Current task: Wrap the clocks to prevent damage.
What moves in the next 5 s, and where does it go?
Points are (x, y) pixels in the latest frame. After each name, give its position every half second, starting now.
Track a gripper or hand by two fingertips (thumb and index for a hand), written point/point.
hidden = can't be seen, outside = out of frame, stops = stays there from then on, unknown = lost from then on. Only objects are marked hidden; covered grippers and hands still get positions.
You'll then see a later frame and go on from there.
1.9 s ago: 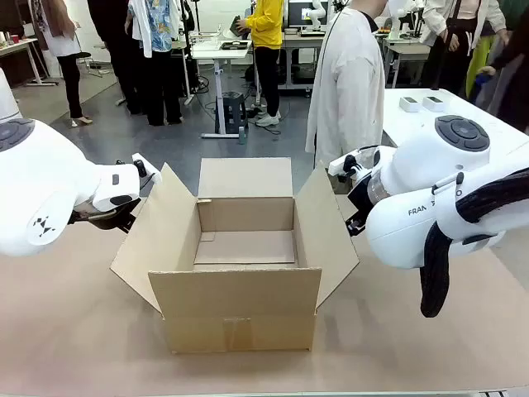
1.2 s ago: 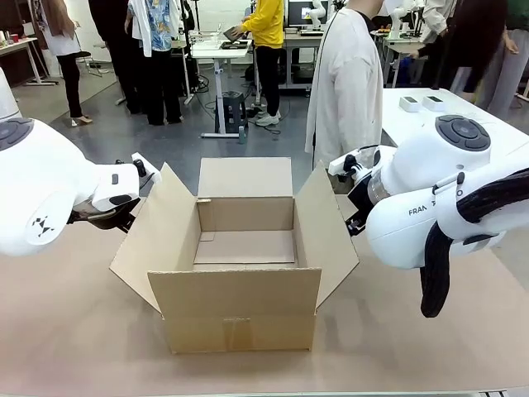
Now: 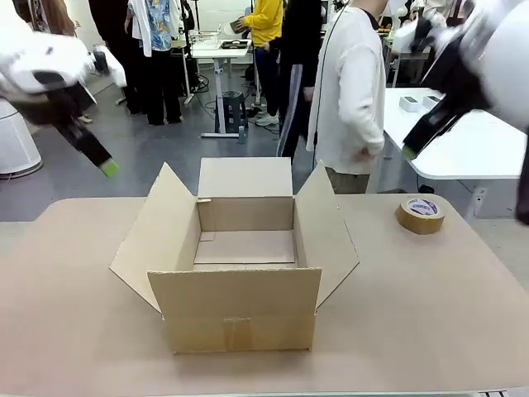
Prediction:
small white clock: (409, 104) hidden (411, 103) hidden hidden (443, 126) (443, 126) hidden (443, 126) stops
small white clock: (434, 103) hidden (434, 103) hidden hidden (461, 126) (461, 126) hidden (461, 126) stops
hand on the left: (370, 157)/(364, 162) (453, 98)/(459, 101) (433, 101)/(442, 104) (463, 100)/(470, 100) (468, 118)/(474, 121) (486, 130)/(492, 135) (508, 134)/(515, 137) (508, 128)/(515, 132) (476, 132)/(477, 141) (440, 143)/(437, 153) (430, 138)/(426, 145)
hand on the right: outside outside (403, 104)/(417, 100) (409, 101)/(416, 102) outside outside outside (451, 94)/(460, 95) (418, 101)/(426, 101) outside outside
robot's left gripper: (113, 174)/(93, 151) (99, 144)/(79, 121) (90, 147)/(85, 129) (16, 78)/(44, 75) outside/(26, 85) (8, 103)/(16, 98) (13, 104)/(14, 104) (13, 105)/(13, 105) (12, 112)/(12, 112) (21, 115)/(21, 115) (106, 129)/(105, 129)
robot's right gripper: (440, 130)/(406, 156) (468, 98)/(431, 128) (461, 103)/(434, 125) (487, 63)/(493, 69) (483, 80)/(495, 90) (475, 94)/(480, 100) (479, 101)/(480, 101) (476, 104)/(476, 104) (472, 106)/(473, 106) (459, 107)/(459, 107) (375, 129)/(375, 129)

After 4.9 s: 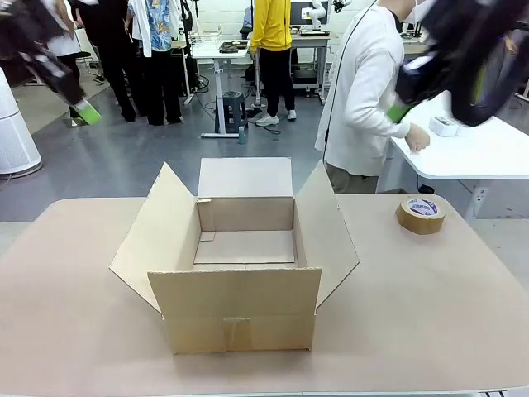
hand on the left: (427, 140)/(422, 148) (440, 130)/(442, 135) (454, 120)/(462, 122) (457, 119)/(465, 124) (455, 125)/(457, 137) (464, 132)/(467, 144) (464, 124)/(471, 129) (452, 113)/(460, 115) outside outside outside
hand on the right: outside outside (416, 105)/(426, 103) (423, 110)/(435, 107) (434, 117)/(450, 114) (446, 115)/(459, 118) (446, 109)/(457, 113) (442, 110)/(455, 108) outside outside outside
robot's left gripper: (95, 120)/(95, 120) (110, 154)/(110, 154) (111, 151)/(111, 151) (149, 168)/(149, 168) (147, 192)/(147, 192) (152, 195)/(152, 195) (161, 197)/(161, 197) (159, 215)/(158, 215) (150, 238)/(150, 238) (154, 254)/(153, 254) (155, 255)/(155, 255)
robot's right gripper: (390, 122)/(389, 122) (341, 127)/(341, 127) (336, 124)/(336, 123) (319, 170)/(318, 170) (322, 199)/(321, 199) (323, 208)/(323, 208) (327, 213)/(327, 213) (335, 218)/(334, 217) (342, 236)/(341, 236) (339, 239)/(339, 239) (342, 249)/(342, 249)

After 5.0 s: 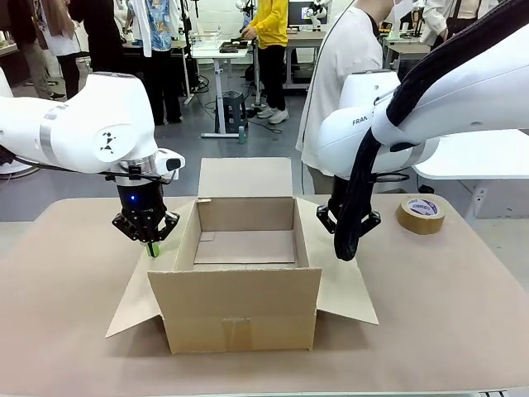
small white clock: hidden hidden hidden hidden hidden hidden hidden (276, 140) (266, 132) (263, 114) (259, 159)
small white clock: hidden hidden hidden hidden hidden hidden hidden (281, 123) (272, 110) (265, 82) (259, 148)
clear bubble wrap sheet: hidden hidden hidden hidden hidden hidden (329, 137) (293, 134) (269, 121) (264, 98) (259, 155)
hand on the left: outside outside outside outside outside outside (319, 124)/(317, 136) (275, 121)/(271, 132) (249, 112)/(251, 116) (242, 94)/(250, 91) (236, 153)/(233, 159)
hand on the right: outside outside outside outside outside outside outside (298, 117)/(305, 133) (299, 104)/(295, 122) (298, 87)/(290, 104) (282, 148)/(291, 166)

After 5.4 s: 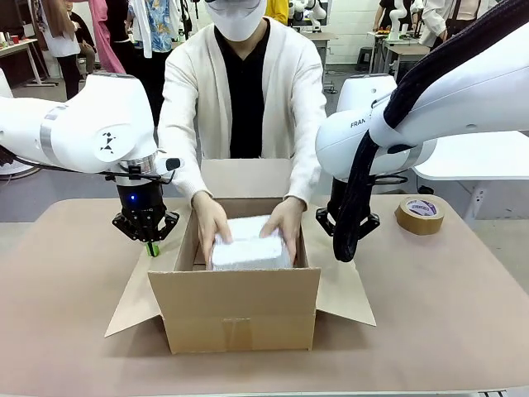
small white clock: (250, 231) (246, 246) stops
small white clock: (250, 255) (246, 266) stops
clear bubble wrap sheet: (250, 245) (247, 256) stops
hand on the left: (229, 241)/(210, 263) (229, 227)/(212, 251) outside outside outside outside outside (203, 155)/(196, 158) (212, 174)/(203, 182) (212, 249)/(185, 270) (211, 230)/(192, 246)
hand on the right: (262, 236)/(291, 259) (259, 223)/(275, 246) outside outside outside outside (295, 191)/(298, 198) (282, 185)/(282, 192) (252, 197)/(264, 205) (251, 200)/(264, 212) (251, 214)/(269, 232)
robot's left gripper: (155, 254)/(154, 254) (155, 254)/(154, 254) (155, 254)/(154, 254) (155, 254)/(154, 254) (146, 190)/(146, 190) (67, 181)/(67, 181) (50, 178)/(50, 178) (61, 200)/(61, 200) stops
robot's right gripper: (342, 252)/(342, 251) (342, 252)/(342, 251) (342, 252)/(342, 251) (342, 250)/(342, 250) (382, 200)/(381, 200) (489, 182)/(489, 182) (499, 200)/(498, 201) (488, 211)/(488, 211) stops

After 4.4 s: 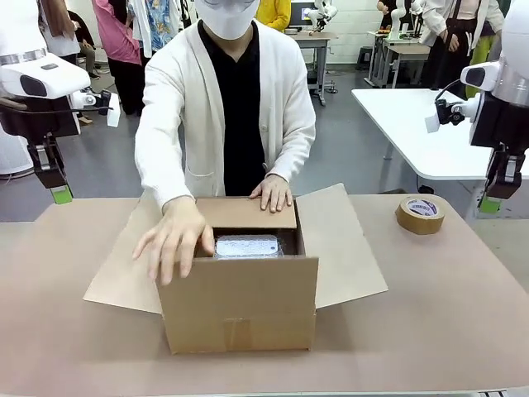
hand on the left: (212, 253)/(184, 275) (211, 234)/(191, 251) (211, 214)/(198, 226) (211, 195)/(206, 201) outside outside outside outside outside outside outside
hand on the right: (250, 197)/(263, 208) (251, 211)/(268, 228) (252, 226)/(274, 247) (252, 240)/(279, 266) stops
robot's left gripper: (64, 201)/(64, 201) (64, 201)/(64, 201) (64, 201)/(64, 201) (64, 201)/(64, 201) (64, 201)/(64, 201) (64, 201)/(64, 201) (64, 201)/(64, 201) (73, 186)/(73, 186) (69, 224)/(69, 224) (80, 232)/(80, 231) (78, 229)/(78, 229)

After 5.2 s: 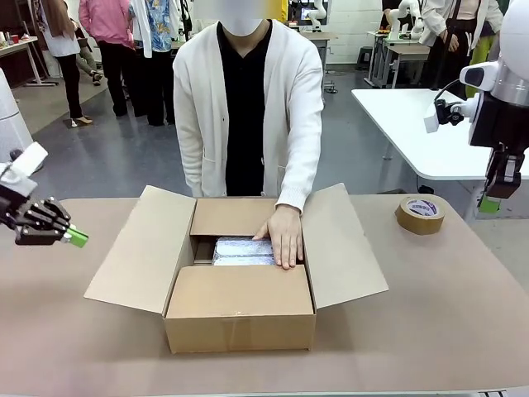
brown cardboard box: (240, 268) (240, 268) (240, 268) (240, 267) (246, 266) (254, 269) stops
hand on the right: (252, 239)/(278, 265) (252, 239)/(278, 265) (252, 239)/(278, 265) (254, 241)/(278, 265) (258, 243)/(278, 265) (260, 245)/(278, 266) (260, 246)/(278, 267) (254, 201)/(257, 208) outside outside outside
robot's left gripper: (84, 240)/(84, 240) (99, 270)/(99, 270) (120, 265)/(120, 265) (141, 250)/(142, 250) (168, 253)/(168, 253) (186, 252)/(186, 251) (193, 251)/(193, 251) stops

